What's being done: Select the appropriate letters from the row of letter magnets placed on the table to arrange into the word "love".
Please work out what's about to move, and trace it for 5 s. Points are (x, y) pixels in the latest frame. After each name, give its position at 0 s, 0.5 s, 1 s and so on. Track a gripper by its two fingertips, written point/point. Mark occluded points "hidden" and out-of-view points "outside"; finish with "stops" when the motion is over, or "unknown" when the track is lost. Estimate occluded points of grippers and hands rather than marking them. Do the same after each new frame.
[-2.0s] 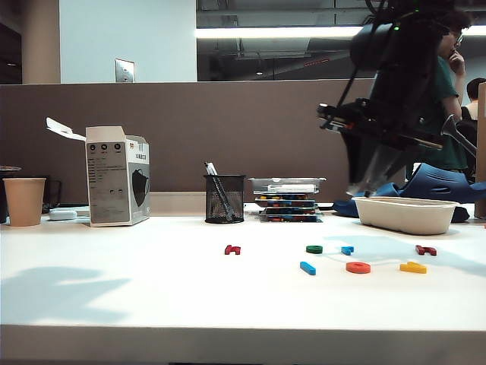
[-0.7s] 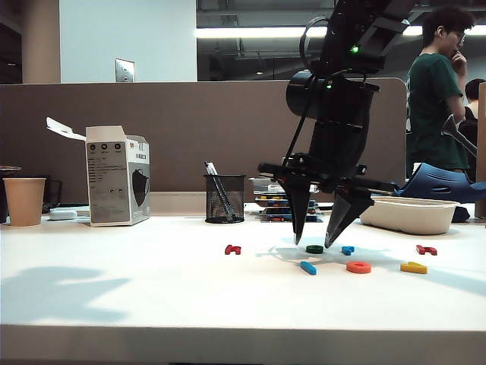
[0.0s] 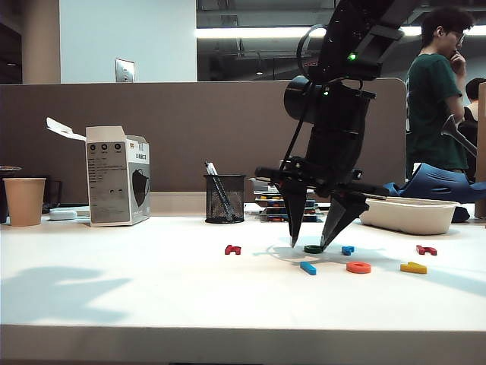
green letter e magnet: (313, 249) (313, 249) (313, 249) (312, 249) (310, 249) (310, 249) (311, 250) (313, 249) (323, 227) (356, 195) (415, 200)
robot's right gripper: (292, 244)/(321, 248) (297, 245)/(324, 248) (298, 249)/(321, 250) (299, 251)/(319, 252) (299, 252)/(315, 252) (299, 252)/(315, 252) (301, 253)/(317, 253) (304, 246)/(321, 246) (306, 229)/(322, 228) (345, 192)/(361, 191) (401, 196)/(420, 195)

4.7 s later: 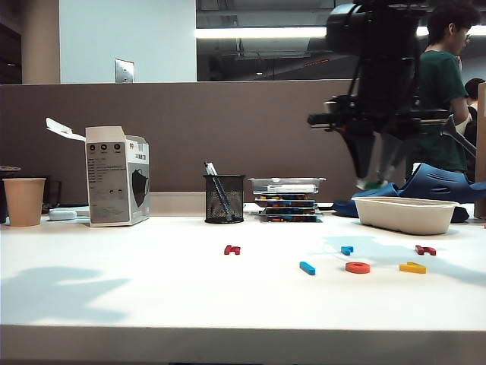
green letter e magnet: (373, 185) (440, 208) (459, 249) (466, 263) (473, 266) stops
robot's right gripper: (359, 184)/(375, 183) (430, 205)/(449, 204) (448, 248)/(468, 246) (454, 263)/(474, 260) (466, 266)/(484, 262) (463, 267)/(483, 264) (457, 268)/outside (458, 259)/outside (463, 189)/outside outside outside

